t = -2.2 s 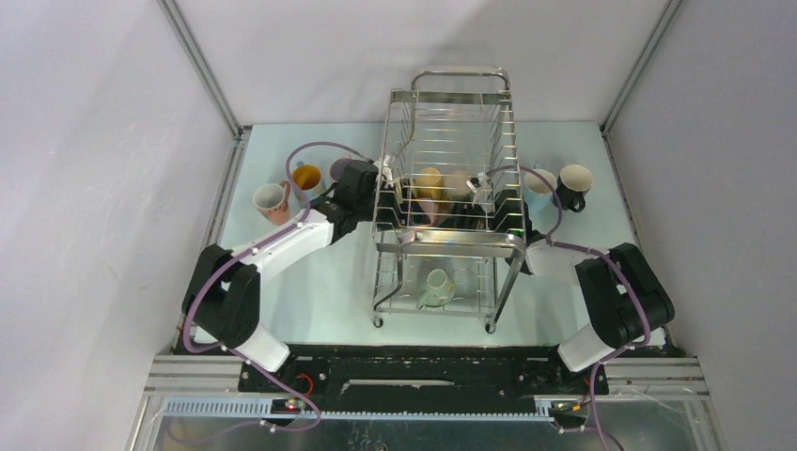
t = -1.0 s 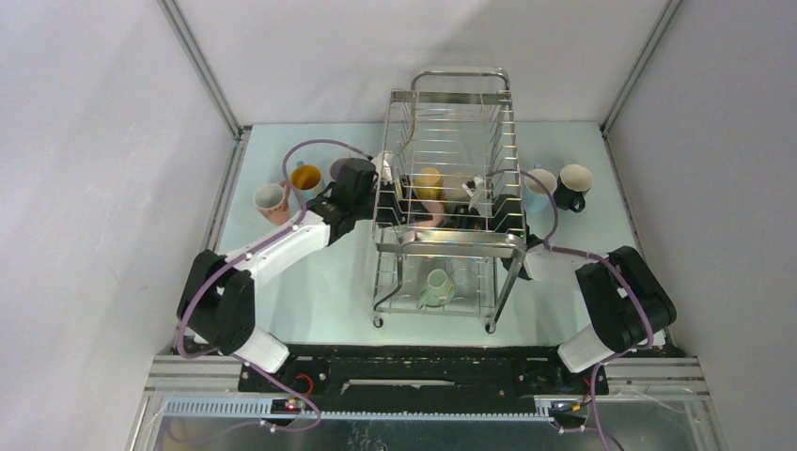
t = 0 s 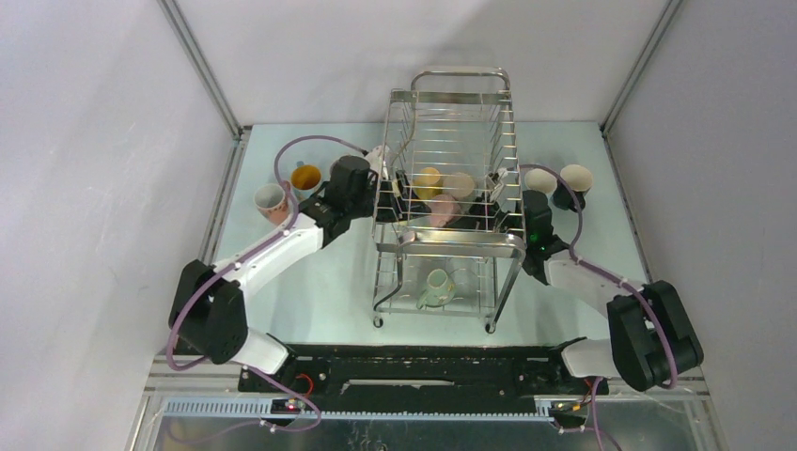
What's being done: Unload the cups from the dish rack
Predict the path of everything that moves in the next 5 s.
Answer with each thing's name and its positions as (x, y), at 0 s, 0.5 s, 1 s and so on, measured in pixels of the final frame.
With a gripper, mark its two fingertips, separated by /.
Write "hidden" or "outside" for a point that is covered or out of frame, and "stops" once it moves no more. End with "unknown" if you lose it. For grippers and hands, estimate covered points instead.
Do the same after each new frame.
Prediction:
pink mug: (442, 212) (457, 207) (474, 208) (488, 211) (513, 212) (547, 195) (580, 142) (580, 91) (537, 69) (499, 70) (473, 70)
robot's left gripper: (411, 215)/(430, 211) (404, 206)/(423, 203) (400, 204)/(420, 201) (375, 205)/(394, 198) (352, 195)/(371, 185) (329, 152)/(349, 140) (335, 100)/(359, 96) (392, 84)/(420, 94) (420, 80)/(451, 99) (427, 92)/(458, 113) (424, 75)/(452, 93)
robot's right gripper: (439, 230)/(439, 230) (453, 224)/(453, 224) (468, 221)/(468, 221) (481, 220)/(481, 220) (504, 211)/(504, 211) (545, 188)/(545, 188) (579, 133)/(579, 133) (583, 80)/(583, 80) (538, 56)/(538, 56) (493, 55)/(493, 55) (474, 56)/(474, 56)

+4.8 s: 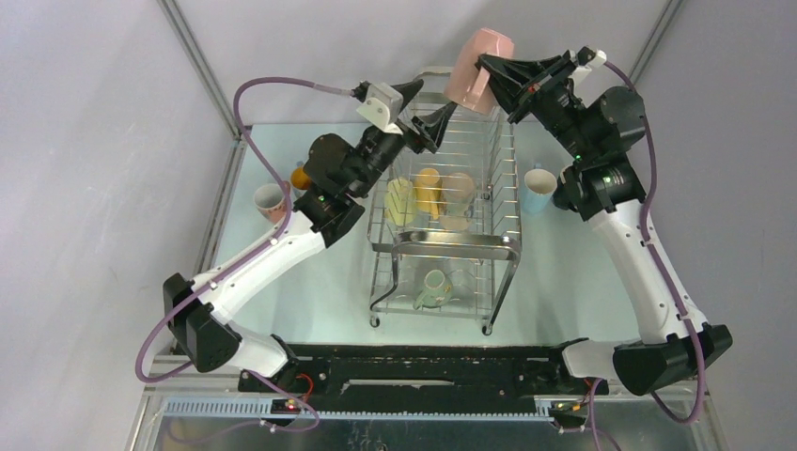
pink mug: (478, 71) (466, 71) (457, 73) (455, 75) (451, 74) (419, 70) (362, 73) (329, 130) (308, 181) (325, 206) (331, 218)
robot's left gripper: (424, 81)/(455, 101) (424, 75)/(450, 91) (424, 71)/(445, 83) (435, 78)/(437, 78) (434, 85)/(435, 85) (404, 71)/(404, 72) (342, 82)/(342, 82) (283, 124)/(283, 124) (295, 196)/(295, 196) (313, 218)/(314, 218) (320, 230)/(320, 230)
robot's right gripper: (479, 59)/(479, 59) (466, 60)/(466, 60) (458, 62)/(458, 62) (460, 62)/(460, 62) (468, 53)/(451, 76) (472, 58)/(453, 87) (478, 80)/(465, 102) (496, 114)/(499, 125) (520, 151)/(535, 162) (521, 190)/(542, 207) (516, 192)/(534, 209)

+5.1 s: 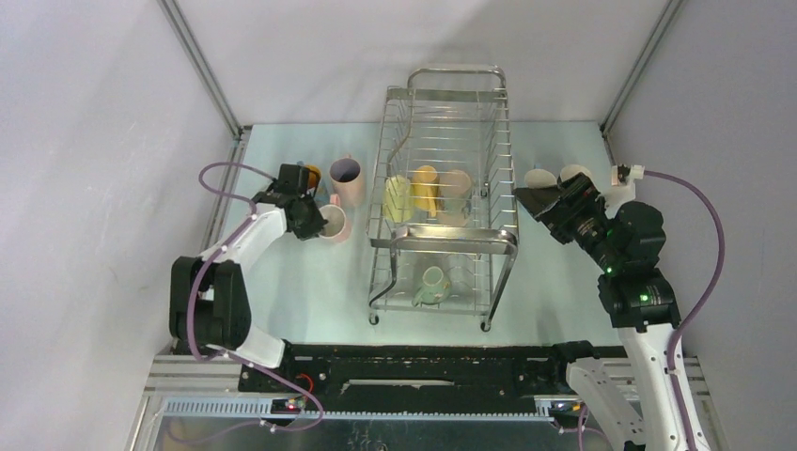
robot's left gripper: (321, 232)/(321, 232) (322, 227)/(322, 227) (322, 226)/(325, 224) (320, 217)/(327, 213) (316, 210)/(328, 203) (311, 197)/(329, 188) (345, 193)/(369, 186) (361, 174)/(385, 167) (377, 183)/(397, 177) (386, 176)/(405, 170) (392, 179)/(410, 173)
robot's right gripper: (515, 191)/(533, 207) (514, 190)/(529, 206) (514, 188)/(527, 205) (528, 183)/(542, 201) (539, 184)/(555, 204) (555, 184)/(573, 209) (537, 195)/(552, 221) (530, 196)/(545, 221) (525, 201)/(538, 224) (523, 202)/(536, 224) (516, 204)/(530, 225)

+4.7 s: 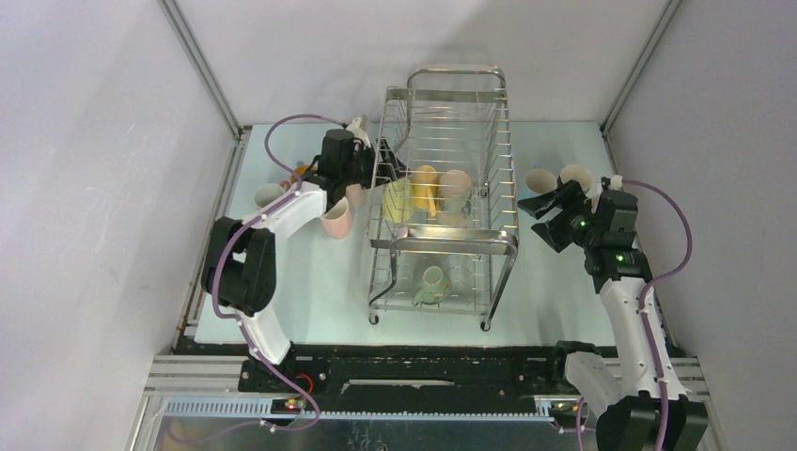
robot's left gripper: (391, 177)/(409, 171) (392, 181)/(409, 175) (389, 184)/(407, 178) (386, 192)/(400, 187) (388, 200)/(398, 194) (389, 202)/(395, 198) (381, 198)/(387, 194) (376, 200)/(390, 194) (375, 196)/(394, 193) (378, 187)/(397, 193) (385, 188)/(405, 197)
robot's right gripper: (520, 203)/(533, 225) (512, 206)/(525, 227) (507, 210)/(521, 230) (507, 211)/(521, 231) (506, 210)/(520, 229) (500, 212)/(515, 231) stops

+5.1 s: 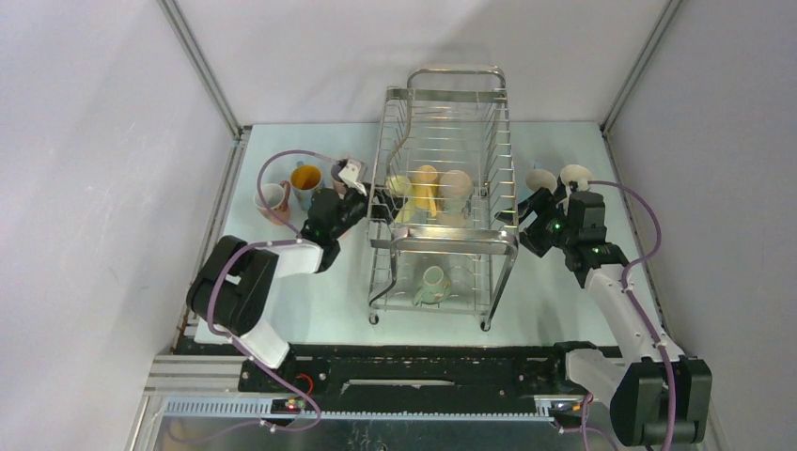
pale yellow-green mug: (400, 198) (403, 197) (405, 197) (405, 199) (402, 206) (399, 211) (397, 213) (398, 214) (398, 214) (400, 216) (408, 221)
robot's left gripper: (386, 188)/(406, 197) (389, 185)/(411, 193) (393, 183)/(415, 190) (393, 185)/(415, 191) (387, 195)/(408, 201) (383, 204)/(406, 210) (383, 205)/(407, 211) (384, 208)/(410, 214) (386, 209)/(412, 217) (386, 210)/(411, 216) (390, 195)/(392, 195)

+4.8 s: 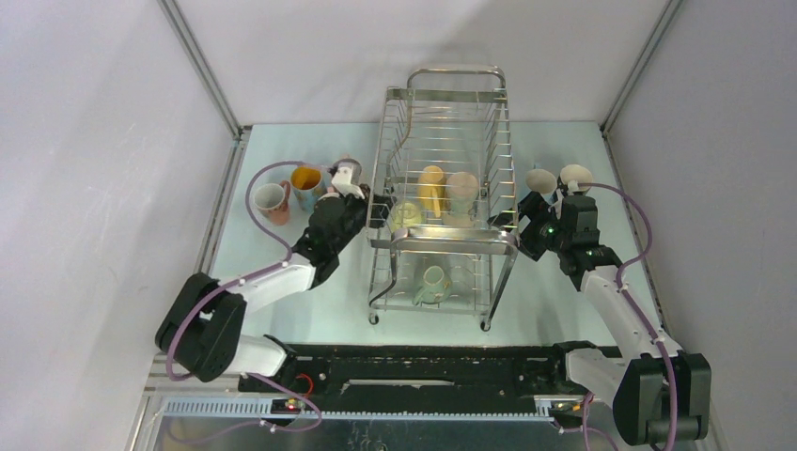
golden yellow mug: (431, 189) (431, 189) (431, 189) (431, 189) (431, 189) (429, 189) (419, 188) stops
beige cup: (461, 193) (461, 193) (461, 193) (461, 193) (461, 193) (458, 191) (447, 188) stops
robot's left gripper: (393, 198)/(394, 198) (382, 198)/(402, 200) (386, 207)/(413, 213) (390, 208)/(417, 216) (393, 210)/(419, 218) (394, 208)/(420, 217) (386, 204)/(415, 212) (382, 209)/(411, 216) (385, 209)/(413, 216) (384, 210)/(411, 216) (380, 211)/(406, 212)
robot's right gripper: (490, 221)/(507, 240) (489, 220)/(507, 239) (488, 220)/(505, 237) (480, 225)/(488, 233) (453, 229)/(453, 229) (431, 226)/(431, 226) (416, 227)/(416, 227) (412, 228)/(412, 228) (412, 225)/(412, 225) (415, 221)/(415, 221) (421, 220)/(421, 220)

